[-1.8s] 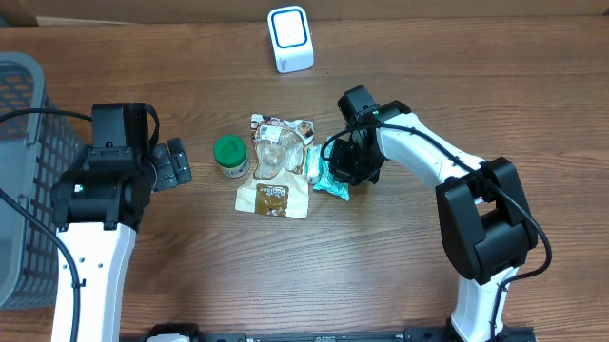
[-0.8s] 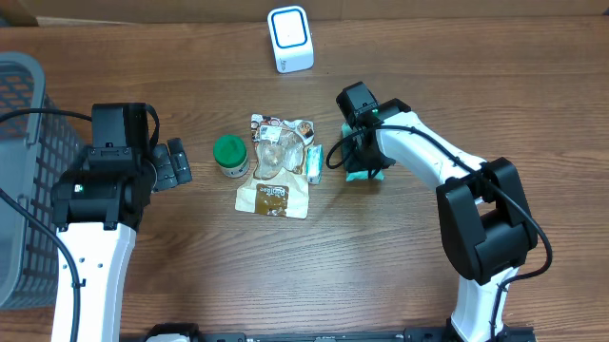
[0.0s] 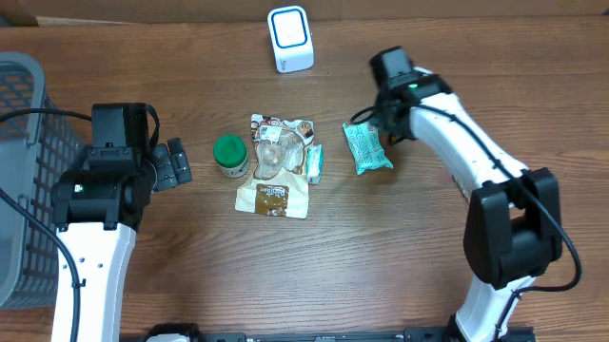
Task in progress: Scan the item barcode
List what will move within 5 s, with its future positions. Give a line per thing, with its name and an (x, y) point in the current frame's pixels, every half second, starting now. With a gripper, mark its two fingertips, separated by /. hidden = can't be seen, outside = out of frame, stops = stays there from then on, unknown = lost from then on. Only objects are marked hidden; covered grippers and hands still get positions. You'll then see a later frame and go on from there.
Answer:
teal wipes packet: (366, 148) (367, 150) (364, 162) (361, 175) (361, 175) (350, 176) (348, 184) (354, 178) (359, 160) (351, 151) (338, 134)
robot's right gripper: (386, 116)/(407, 124) (376, 126)/(392, 131) (339, 152)/(360, 150) (367, 146)/(403, 150) (376, 174)/(406, 187) (350, 173)/(369, 181) (359, 184)/(360, 184) (370, 162)/(371, 163) (375, 156)/(376, 156) (365, 153)/(366, 153) (356, 133)/(357, 133)

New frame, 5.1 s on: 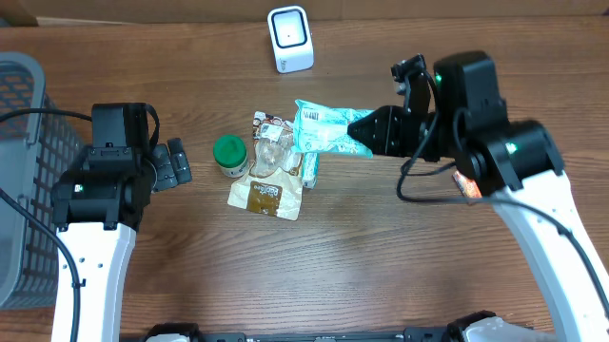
teal wipes packet: (335, 130) (314, 33) hidden (306, 14) (314, 24) (339, 43) (400, 89) (452, 130) (450, 159) (450, 165) (450, 165)
robot's right gripper: (353, 132)/(354, 132) (335, 36)/(336, 36) outside (312, 15)/(312, 15) (310, 20)/(311, 19) (326, 18)/(327, 18) (437, 100)/(438, 100) (474, 137)/(475, 138) (471, 155)/(486, 166) (437, 125)/(455, 134) (310, 151)/(317, 151)

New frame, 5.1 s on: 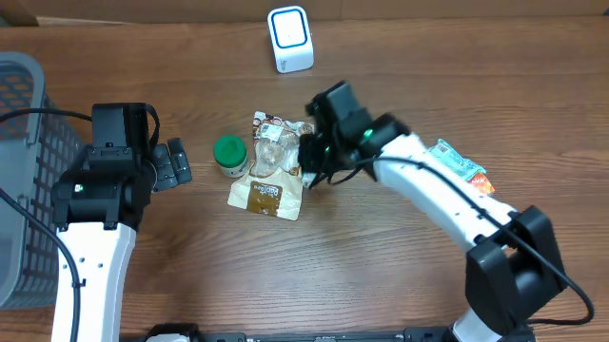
small teal tissue pack: (310, 168) (310, 168) (310, 168) (314, 168) (323, 170) (328, 173) (328, 174) (327, 172) (329, 171) (329, 171) (330, 161)
robot's right gripper: (301, 161)/(302, 161) (301, 168)/(301, 168) (327, 158)/(330, 159) (308, 175)/(309, 175) (343, 174)/(344, 174) (326, 177)/(337, 178) (328, 186)/(339, 189) (331, 184)/(342, 182) (337, 184)/(350, 181) (333, 180)/(341, 180) (330, 182)/(330, 182)

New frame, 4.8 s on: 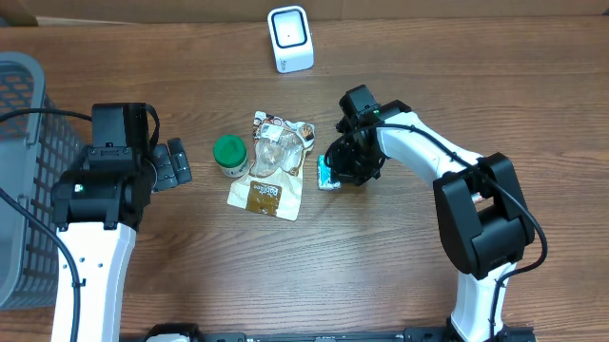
small teal tissue pack: (329, 172) (331, 145) (332, 119) (332, 96) (331, 75) (329, 54) hidden (289, 12) (289, 16) hidden (344, 68)
robot's right gripper: (336, 180)/(336, 180) (332, 157)/(332, 157) (339, 125)/(339, 126) (338, 124)/(338, 124) (337, 161)/(337, 161) (346, 89)/(346, 89) (320, 5)/(320, 5) (302, 15)/(302, 15) (303, 24)/(303, 24) (312, 34)/(312, 34) (370, 97)/(370, 97)

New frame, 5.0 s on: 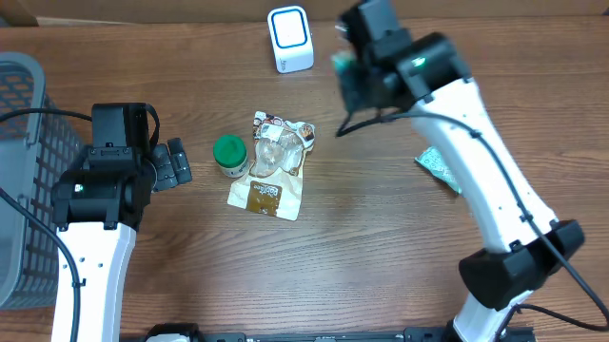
small teal tissue pack: (344, 68) (448, 141) (475, 146) stops
beige and brown snack pouch: (272, 166) (272, 166) (272, 166) (272, 166) (272, 166) (272, 166) (257, 171) (235, 171) (231, 168) stops
green-lidded jar: (231, 156) (231, 156) (231, 156) (231, 156) (231, 156) (231, 156) (224, 155) (202, 151) (197, 149) stops
robot's right gripper: (370, 97)/(370, 97) (453, 142)/(454, 142) (461, 158)/(477, 169) (371, 131)/(393, 139) (320, 161)/(343, 168) (304, 159)/(323, 168) (272, 165)/(288, 171) (250, 169)/(257, 170) (246, 163)/(254, 165) stops

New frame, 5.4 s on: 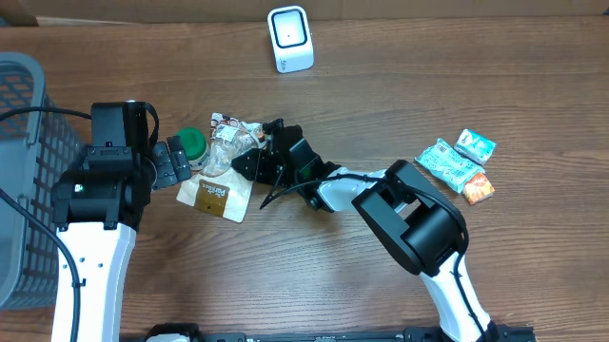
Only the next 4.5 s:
beige and brown snack pouch: (224, 168) (219, 167) (278, 149) (321, 135) (328, 111) (333, 93) (327, 73) (319, 38) (313, 27) (310, 35)
robot's right gripper: (235, 164)/(243, 165) (236, 167)/(236, 167) (285, 142)/(285, 142) (332, 129)/(332, 129) (349, 119)/(349, 119) (350, 80)/(350, 80) (342, 96)/(342, 96) (324, 15)/(324, 15) (315, 12)/(315, 12) (312, 33)/(312, 33)

